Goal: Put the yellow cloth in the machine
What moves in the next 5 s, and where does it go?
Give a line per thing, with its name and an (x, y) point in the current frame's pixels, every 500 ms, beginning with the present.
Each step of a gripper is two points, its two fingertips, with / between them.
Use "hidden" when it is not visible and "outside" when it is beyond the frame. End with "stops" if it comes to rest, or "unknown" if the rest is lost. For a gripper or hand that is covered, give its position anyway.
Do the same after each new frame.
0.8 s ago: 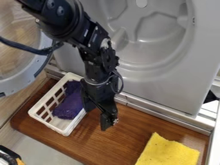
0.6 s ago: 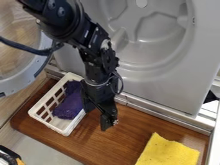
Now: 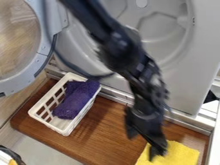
yellow cloth: (168, 159) (168, 159) (167, 160) (166, 162) (152, 136) (135, 103) (118, 70) (132, 46) (141, 46) (142, 48) (141, 50)
black robot gripper: (130, 138)/(151, 161) (150, 153)/(172, 164) (153, 156)/(170, 164) (155, 159)/(168, 164) (143, 134)/(154, 138) (128, 101)/(137, 104) (113, 69)/(120, 70) (127, 47)/(133, 49) (136, 48)/(142, 50) (134, 36)/(146, 45) (127, 36)/(144, 51)

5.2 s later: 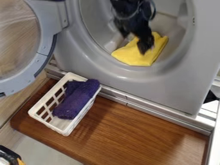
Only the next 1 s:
black robot gripper: (124, 38)/(143, 54) (110, 98)/(130, 116) (104, 113)/(127, 132)

